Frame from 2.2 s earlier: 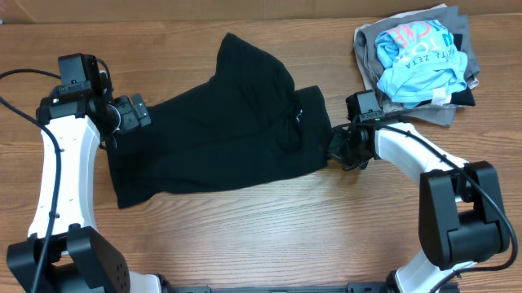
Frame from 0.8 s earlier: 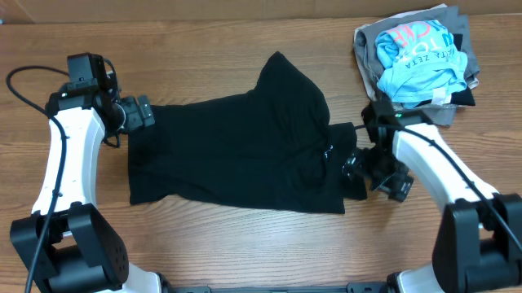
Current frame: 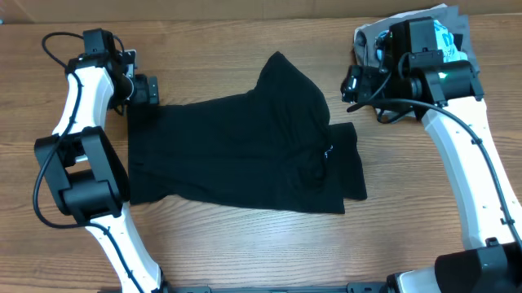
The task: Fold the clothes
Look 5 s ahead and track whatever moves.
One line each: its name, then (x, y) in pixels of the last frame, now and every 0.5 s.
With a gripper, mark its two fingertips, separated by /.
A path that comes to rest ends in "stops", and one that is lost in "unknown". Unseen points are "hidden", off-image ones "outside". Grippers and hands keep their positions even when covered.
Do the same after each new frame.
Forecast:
robot's left gripper: (125, 101)/(158, 97) (133, 109)/(155, 107) (143, 112)/(143, 112) (140, 129)/(140, 129) (139, 130)/(139, 130) (139, 130)/(139, 130) (138, 129)/(138, 129) (137, 128)/(138, 128) (137, 128)/(137, 128) (131, 115)/(131, 115) (124, 114)/(124, 114)
robot's right gripper: (342, 88)/(377, 94) (312, 76)/(342, 77) (299, 61)/(326, 62) (297, 82)/(318, 82) (297, 79)/(317, 80) (301, 81)/(303, 81) (309, 72)/(310, 72) (258, 62)/(289, 56) (284, 63)/(299, 61) (295, 54)/(295, 54) (319, 83)/(319, 83)

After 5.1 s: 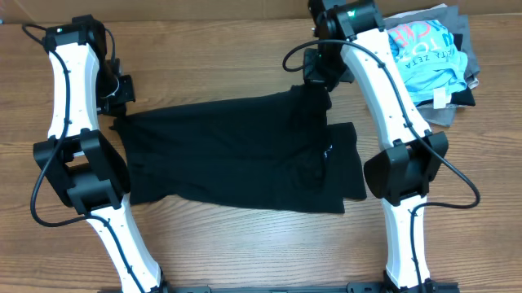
black t-shirt: (246, 151) (246, 160) (248, 164) (250, 167) (252, 170) (252, 170) (252, 170) (252, 170) (248, 169) (242, 168) (240, 167)
robot's left gripper: (124, 117)/(124, 117) (120, 132)/(120, 132) (120, 136)/(120, 136) (132, 167)/(142, 166) (130, 161)/(153, 158) (107, 120)/(150, 113) (122, 147)/(161, 138) (133, 167)/(169, 160) (143, 167)/(158, 164) (146, 169)/(148, 169) (154, 137)/(156, 137)
robot's right gripper: (321, 85)/(321, 85) (308, 103)/(308, 103) (328, 133)/(328, 133) (329, 157)/(342, 159) (322, 151)/(350, 154) (320, 127)/(360, 132) (322, 141)/(364, 144) (318, 140)/(360, 143) (318, 139)/(359, 141) (317, 132)/(355, 136) (316, 131)/(354, 135)

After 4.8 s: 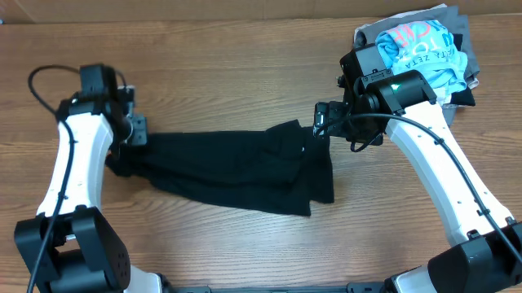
black t-shirt: (234, 167) (252, 168) (252, 168) (252, 168) (252, 168) (253, 168) (254, 168) (254, 168) (254, 168) (253, 168) (271, 167)
robot's left gripper: (135, 138)/(136, 138) (197, 141)/(205, 144) (212, 147)/(246, 162) (208, 131)/(246, 142) (189, 169)/(189, 169) (223, 162)/(223, 162) (245, 178)/(245, 178) (258, 112)/(259, 112) (229, 88)/(258, 99) (227, 87)/(258, 99) (203, 81)/(235, 91)
robot's right gripper: (316, 131)/(354, 135) (315, 129)/(353, 133) (316, 127)/(357, 133) (318, 148)/(356, 156) (317, 145)/(353, 152) (317, 145)/(354, 153) (316, 147)/(353, 155) (313, 158)/(347, 165) (309, 168)/(342, 176) (310, 172)/(325, 175) (340, 180)/(340, 180)

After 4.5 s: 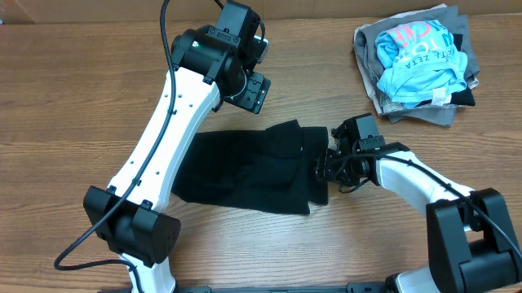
black t-shirt: (253, 168) (271, 167) (289, 165) (261, 168) (246, 171) (249, 170) (252, 170) (255, 169) (258, 164) (261, 155) (264, 153)
robot's left gripper: (227, 87)/(258, 99) (203, 81)/(235, 91) (147, 77)/(181, 79) (126, 75)/(159, 74) (119, 88)/(147, 85) (121, 97)/(153, 92) (157, 116)/(192, 115) (159, 101)/(197, 103) (143, 92)/(184, 94) (143, 84)/(184, 87) (142, 74)/(183, 76)
robot's right gripper: (310, 172)/(325, 175) (340, 180)/(340, 180) (357, 131)/(357, 131) (239, 155)/(239, 155) (195, 186)/(196, 185) (193, 176)/(225, 157) (266, 150)/(305, 144) (274, 170)/(303, 167) (275, 197)/(307, 193) (304, 147)/(338, 151) (297, 128)/(334, 132)

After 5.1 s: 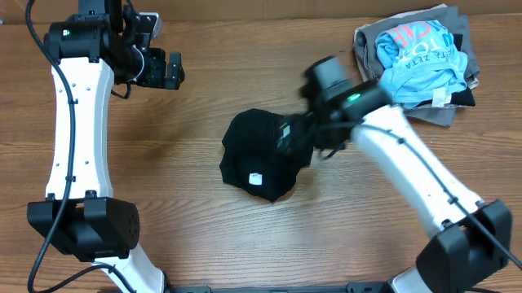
black t-shirt: (265, 153) (271, 150) (276, 146) (281, 143) (281, 143) (277, 143) (293, 132) (322, 51) (405, 10) (424, 30) (427, 42)
robot's left gripper: (142, 74)/(183, 76) (140, 74)/(181, 77) (140, 74)/(181, 77) (140, 74)/(181, 76) (140, 74)/(181, 77) (140, 77)/(181, 79) (140, 77)/(181, 80) (140, 77)/(181, 79) (139, 71)/(181, 73) (139, 68)/(181, 70) (139, 64)/(180, 66)
robot's right gripper: (280, 142)/(318, 142) (265, 189)/(300, 181) (296, 170)/(331, 171) (337, 143)/(371, 154) (294, 155)/(326, 175) (270, 166)/(291, 185) (301, 161)/(302, 162) (326, 55)/(327, 56) outside (429, 44)/(429, 45) (417, 84)/(436, 106)

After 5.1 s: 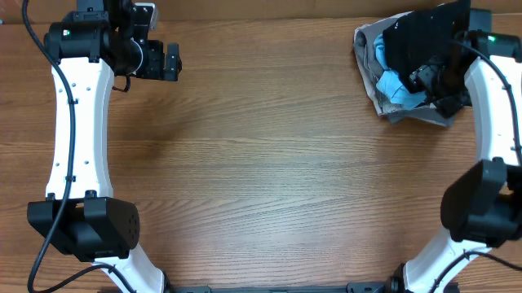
robot's left gripper: (138, 64)/(180, 66) (138, 59)/(180, 61) (138, 57)/(180, 60) (138, 57)/(180, 60) (138, 57)/(180, 60) (138, 57)/(180, 60) (138, 57)/(180, 60) (138, 57)/(180, 59) (138, 57)/(180, 59) (138, 56)/(180, 59) (90, 11)/(155, 25)
robot's right gripper: (418, 87)/(439, 109) (467, 1)/(501, 21) (415, 40)/(450, 55) (426, 33)/(464, 51) outside outside (430, 105)/(481, 117) (382, 160)/(421, 164) (379, 163)/(418, 166) stops

